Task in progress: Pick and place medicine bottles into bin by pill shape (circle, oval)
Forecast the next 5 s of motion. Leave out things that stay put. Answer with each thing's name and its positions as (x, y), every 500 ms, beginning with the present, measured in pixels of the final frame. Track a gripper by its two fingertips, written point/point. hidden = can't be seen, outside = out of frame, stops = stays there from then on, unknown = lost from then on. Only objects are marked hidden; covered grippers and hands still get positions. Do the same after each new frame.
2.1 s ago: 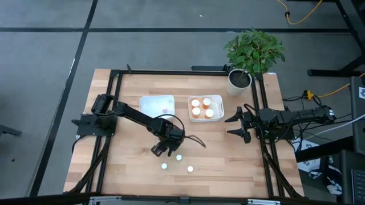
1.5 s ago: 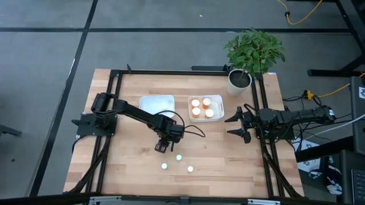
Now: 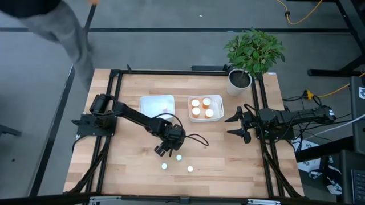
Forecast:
robot's left gripper: (176, 142)/(171, 148) (175, 143)/(172, 147) (179, 132)/(178, 136) (174, 131)/(173, 135) (162, 108)/(164, 112) (153, 103)/(156, 105) (153, 109)/(156, 111) (154, 110)/(157, 113) (154, 111)/(158, 114) (155, 111)/(159, 114) (156, 109)/(161, 113)

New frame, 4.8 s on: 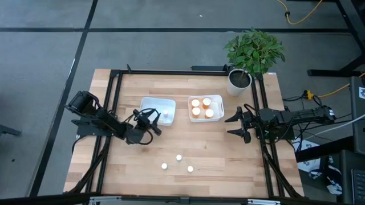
robot's left gripper: (156, 109)/(161, 113) (157, 108)/(162, 112) (157, 104)/(163, 109) (166, 95)/(169, 102) (156, 105)/(157, 112) (153, 100)/(154, 106) (154, 101)/(154, 107) (153, 111)/(153, 117) (157, 112)/(156, 117) (158, 115)/(158, 119) (160, 115)/(159, 120)

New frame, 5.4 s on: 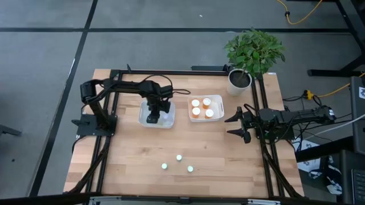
small clear bottle of yellow pills with white cap: hidden hidden hidden hidden hidden hidden hidden hidden hidden (162, 99) (173, 97)
robot's left gripper: (158, 116)/(157, 121) (159, 117)/(157, 122) (160, 119)/(159, 124) (160, 120)/(159, 126) (161, 120)/(159, 125) (159, 121)/(158, 125) (159, 121)/(158, 123) (158, 118)/(158, 121) (157, 112)/(157, 115) (160, 102)/(160, 105) (174, 96)/(174, 99)

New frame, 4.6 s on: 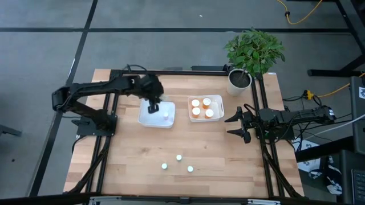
small clear bottle of yellow pills with white cap: (162, 99) (176, 96) (175, 99) (164, 80) (159, 81) (158, 101) (156, 118) (157, 129) (159, 132) (160, 134) (161, 134)
robot's left gripper: (162, 98)/(162, 101) (175, 97)/(175, 100) (174, 100)/(175, 103) (164, 81)/(165, 83) (159, 83)/(161, 85) (159, 102)/(160, 104) (157, 122)/(158, 124) (159, 131)/(159, 133) (159, 135)/(160, 137) (161, 134)/(162, 137) (162, 134)/(164, 137)

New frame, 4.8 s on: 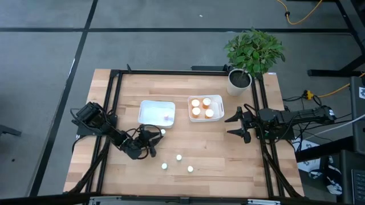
robot's left gripper: (162, 134)/(163, 136) (161, 135)/(163, 137) (160, 135)/(162, 140) (161, 135)/(164, 140) (157, 123)/(160, 129) (157, 89)/(161, 96) (175, 82)/(177, 89) (167, 99)/(170, 104) (163, 111)/(167, 116) (165, 123)/(168, 128) (174, 133)/(177, 138)

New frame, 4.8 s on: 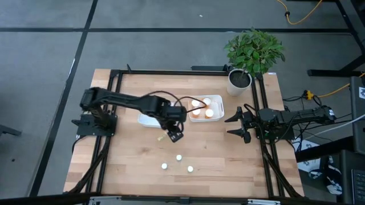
robot's left gripper: (173, 129)/(176, 134) (173, 134)/(175, 139) (171, 127)/(174, 133) (172, 124)/(175, 129) (173, 129)/(177, 134) (164, 137)/(169, 143) (161, 135)/(166, 142) (163, 136)/(168, 143) (165, 136)/(170, 143) (166, 138)/(170, 143) (167, 139)/(170, 142)

